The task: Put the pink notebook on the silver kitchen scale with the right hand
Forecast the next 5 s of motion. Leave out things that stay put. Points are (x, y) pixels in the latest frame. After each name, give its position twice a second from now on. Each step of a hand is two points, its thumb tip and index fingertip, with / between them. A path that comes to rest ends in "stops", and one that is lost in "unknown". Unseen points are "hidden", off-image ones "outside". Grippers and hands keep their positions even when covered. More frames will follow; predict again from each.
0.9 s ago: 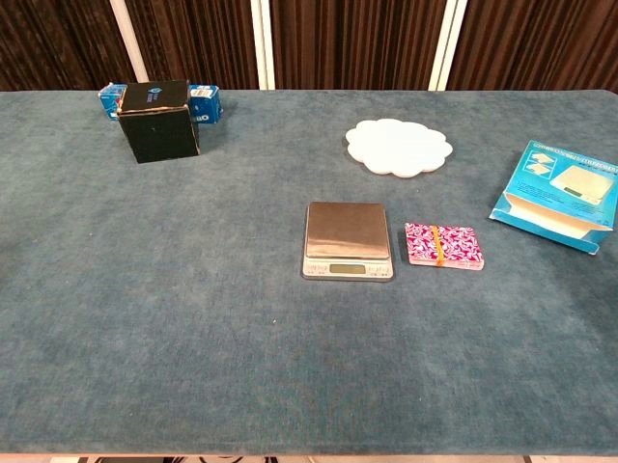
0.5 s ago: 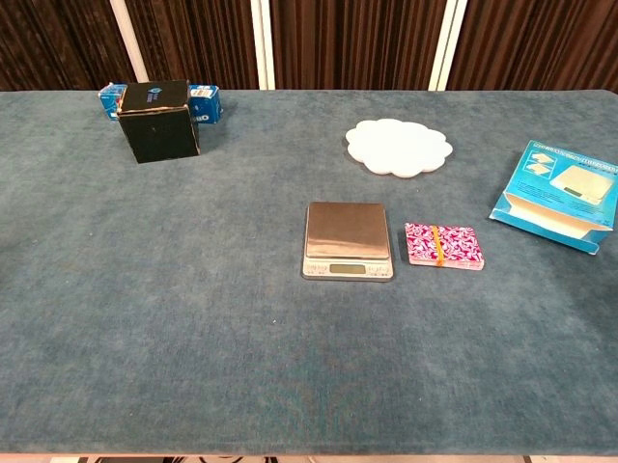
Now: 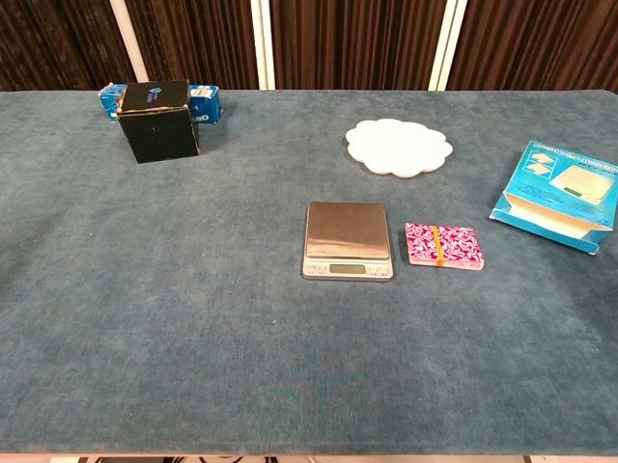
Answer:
pink patterned notebook with orange band: (444, 246) (444, 246) (444, 246) (444, 246) (444, 246) (444, 246) (441, 245) (412, 224) (356, 206) (334, 211) (336, 220)
right robot hand: outside outside (547, 243)/(490, 147) (452, 276)/(411, 189) (445, 274)/(412, 191) (446, 273)/(417, 191) (440, 267)/(418, 188) (410, 243)/(389, 163) (355, 227)/(333, 145) (333, 231)/(312, 152) (339, 237)/(319, 164)

